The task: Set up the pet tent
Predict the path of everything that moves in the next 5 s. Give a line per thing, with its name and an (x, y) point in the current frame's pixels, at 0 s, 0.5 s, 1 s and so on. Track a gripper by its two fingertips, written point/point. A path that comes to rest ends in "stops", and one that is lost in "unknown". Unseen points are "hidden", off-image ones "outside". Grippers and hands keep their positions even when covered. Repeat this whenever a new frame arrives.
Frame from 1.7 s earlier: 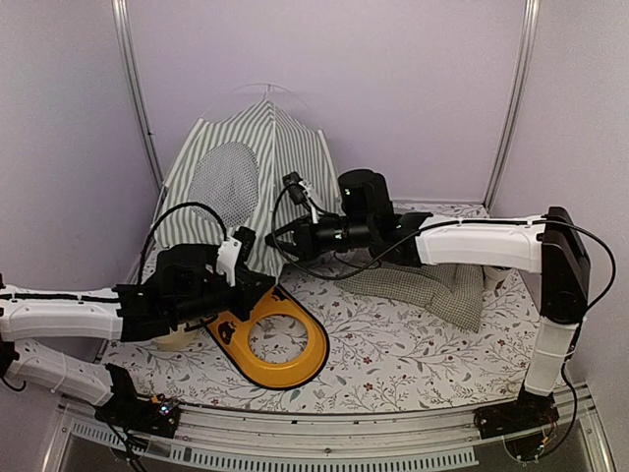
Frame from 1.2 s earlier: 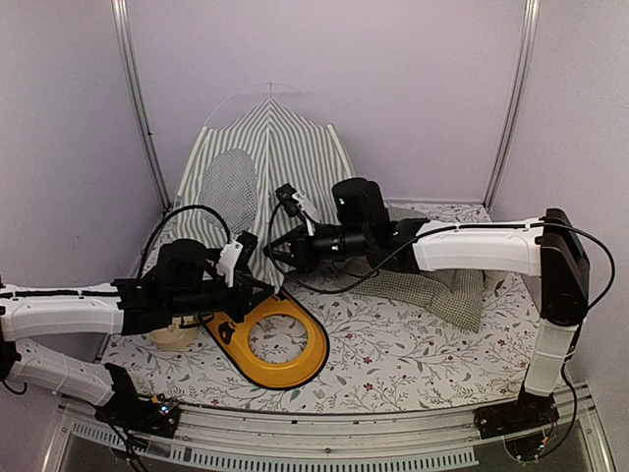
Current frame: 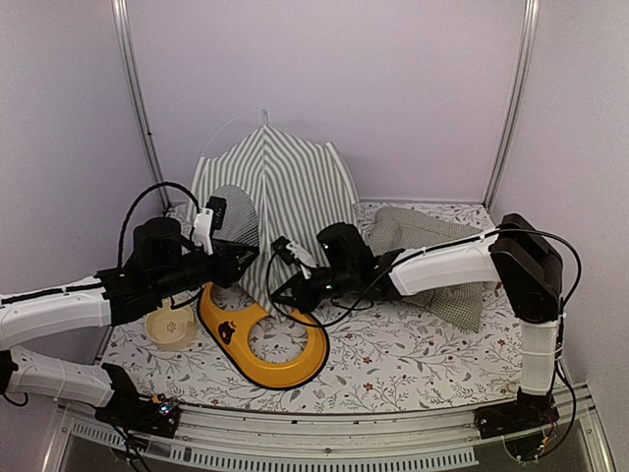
green striped pet tent: (269, 216) (268, 216) (267, 216) (267, 216) (267, 216) (267, 216) (267, 216) (269, 204) (251, 172) (251, 166) (199, 157)
robot's left gripper: (248, 247)/(258, 249) (196, 198)/(217, 194) (168, 174)/(193, 168) (187, 139)/(208, 141) (195, 145)/(214, 150) (163, 163)/(180, 167) (183, 165)/(196, 170) (205, 178)/(206, 178) (193, 158)/(193, 158) (231, 149)/(231, 148) (215, 140)/(215, 140)
robot's right gripper: (273, 299)/(274, 298) (281, 267)/(298, 259) (275, 223)/(307, 215) (264, 230)/(297, 221) (269, 238)/(302, 228) (276, 231)/(310, 221) (290, 229)/(325, 217) (298, 228)/(333, 215) (306, 214)/(342, 201) (310, 205)/(346, 192) (317, 201)/(352, 189)

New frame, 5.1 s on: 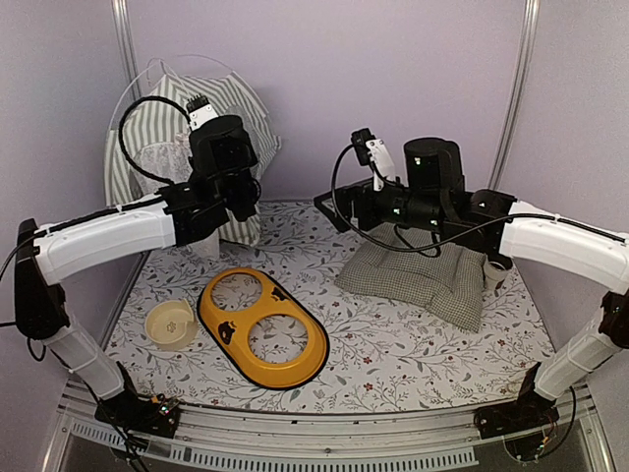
green striped pet tent: (190, 155) (193, 205) (198, 218) stops
yellow double bowl holder: (263, 328) (263, 328) (263, 328) (263, 328) (263, 328) (266, 329) (289, 336) (337, 345) stops
checkered cushion: (421, 265) (421, 265) (421, 265) (421, 265) (421, 265) (421, 265) (421, 265) (421, 265) (422, 265) (397, 251) (359, 264)
robot's left gripper: (214, 139)/(214, 139) (220, 177)/(224, 176) (232, 160)/(255, 148) (222, 173)/(255, 160) (231, 228)/(264, 223) (248, 289)/(281, 286) (292, 305)/(325, 304) (343, 302)/(377, 303) (291, 261)/(324, 259) (271, 238)/(301, 233) (268, 224)/(297, 219)
robot's right gripper: (316, 201)/(352, 189) (313, 208)/(348, 195) (301, 240)/(333, 228) (329, 256)/(360, 249) (371, 242)/(403, 247) (375, 234)/(407, 238) (385, 230)/(416, 234) (390, 232)/(421, 236) (394, 254)/(426, 255) (386, 238)/(387, 238) (357, 248)/(358, 248)

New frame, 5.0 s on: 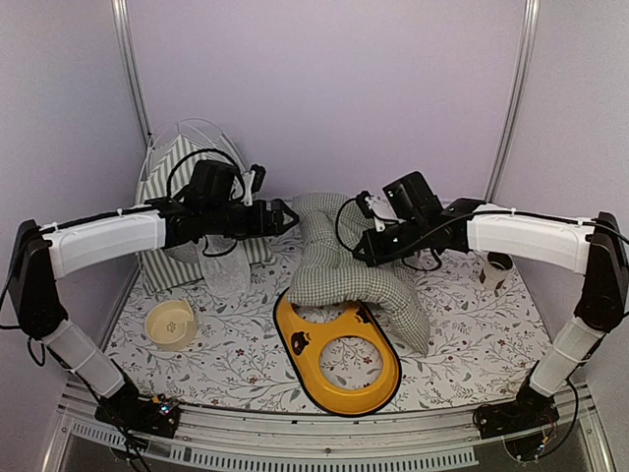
checkered cushion: (356, 265) (364, 308) (364, 309) (364, 309) (377, 304) (372, 309) (371, 315) (371, 322) (376, 317) (380, 306) (379, 290)
robot's left gripper: (268, 224)/(297, 219) (263, 252)/(290, 248) (262, 267)/(289, 262) (282, 281)/(306, 276) (317, 280)/(317, 280) (335, 275)/(335, 275) (340, 279)/(340, 279) (336, 281)/(337, 281) (332, 279)/(336, 276) (304, 242)/(317, 235) (209, 245)/(236, 234)
robot's right gripper: (357, 253)/(358, 253) (351, 287)/(380, 279) (404, 242)/(434, 247) (408, 252)/(428, 260) (393, 238)/(393, 238) (332, 259)/(338, 258) (329, 280)/(345, 273) (321, 301)/(341, 285) (335, 297)/(340, 293) (346, 285)/(348, 284) (350, 261)/(352, 260)

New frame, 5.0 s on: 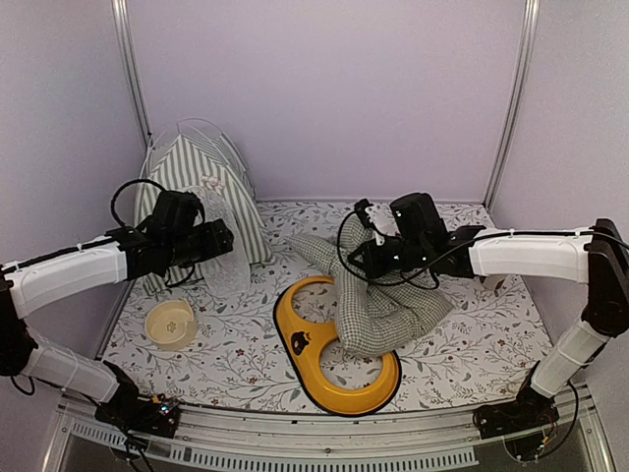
green striped pet tent: (200, 217) (200, 217) (200, 217) (209, 213) (223, 212) (229, 215) (230, 218) (238, 219) (261, 222) (269, 222) (271, 225)
checkered cushion: (378, 289) (367, 274) (367, 274) (366, 272) (367, 276) (371, 286) (374, 286) (359, 270) (324, 259) (322, 251) (326, 256)
robot's left gripper: (204, 247)/(232, 235) (169, 247)/(202, 234) (178, 241)/(206, 233) (204, 226)/(204, 226) (233, 207)/(233, 207) (255, 221)/(256, 220) (254, 211)/(254, 210) (257, 169)/(257, 169) (273, 158)/(273, 158) (281, 162)/(281, 162) (293, 174)/(293, 174)
robot's right gripper: (350, 259)/(352, 259) (350, 246)/(352, 245) (353, 245)/(355, 244) (355, 242)/(356, 241) (355, 238)/(357, 237) (351, 256)/(353, 256) (350, 259)/(352, 258) (347, 246)/(348, 245) (311, 241)/(311, 240) (309, 230)/(310, 230) (304, 227)/(305, 228)

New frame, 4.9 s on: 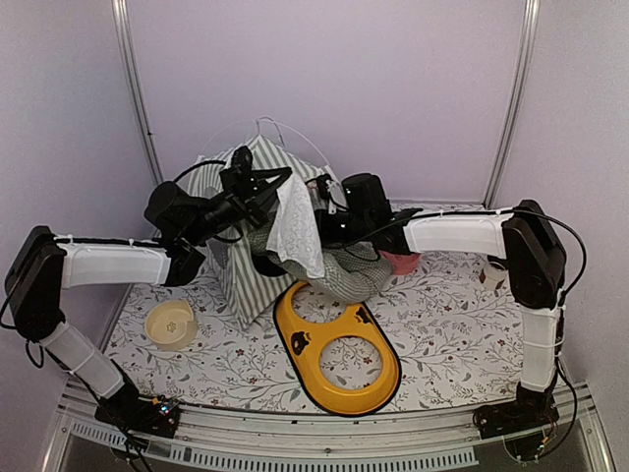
green striped pet tent: (269, 224) (277, 228) (281, 228) (291, 227) stops
checkered cushion: (322, 254) (343, 267) (337, 281) (339, 280) (338, 280) (333, 277) (329, 274) (326, 271) (323, 274) stops
robot's left gripper: (291, 173)/(291, 173) (301, 187)/(301, 187) (301, 187)/(301, 187) (310, 184)/(310, 184) (312, 184)/(312, 184) (314, 185)/(314, 185) (316, 188)/(316, 188) (319, 188)/(319, 188) (320, 182)/(320, 182) (321, 183)/(321, 183) (324, 187)/(324, 187)
robot's right gripper: (301, 227)/(302, 227) (309, 230)/(316, 231) (306, 221)/(327, 224) (340, 232)/(365, 234) (395, 271)/(422, 276) (389, 280)/(402, 283) (374, 240)/(375, 240) (364, 226)/(364, 226) (354, 235)/(354, 235) (333, 229)/(334, 230) (340, 251)/(344, 252)

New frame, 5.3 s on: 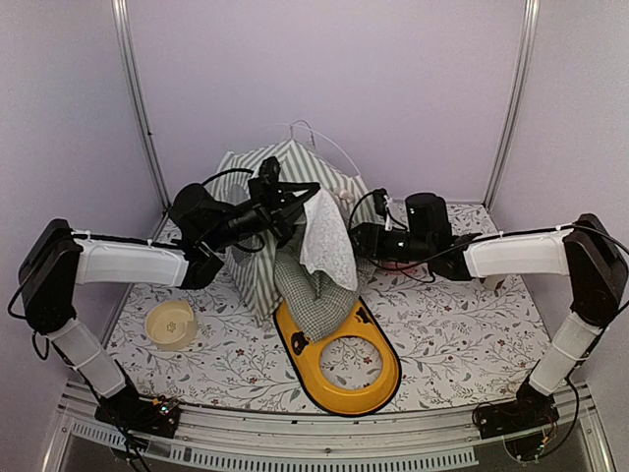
checkered cushion: (321, 270) (322, 271) (322, 272) (322, 272) (322, 270) (321, 267) (319, 265) (319, 265) (320, 262) (321, 258) (321, 255)
robot's left gripper: (319, 187)/(319, 187) (312, 184)/(312, 184) (312, 183)/(312, 183) (312, 183)/(312, 183) (312, 184)/(312, 184) (312, 184)/(312, 184) (311, 185)/(311, 185) (311, 187)/(311, 187) (309, 193)/(309, 193) (302, 218)/(299, 209) (252, 229)/(264, 216)
robot's right gripper: (340, 240)/(356, 243) (362, 246)/(387, 244) (319, 317)/(339, 296) (292, 305)/(317, 285) (290, 308)/(311, 291) (302, 293)/(303, 292) (303, 290)/(303, 290) (304, 290)/(304, 289) (307, 287)/(307, 286) (308, 274)/(309, 274) (303, 262)/(304, 262)

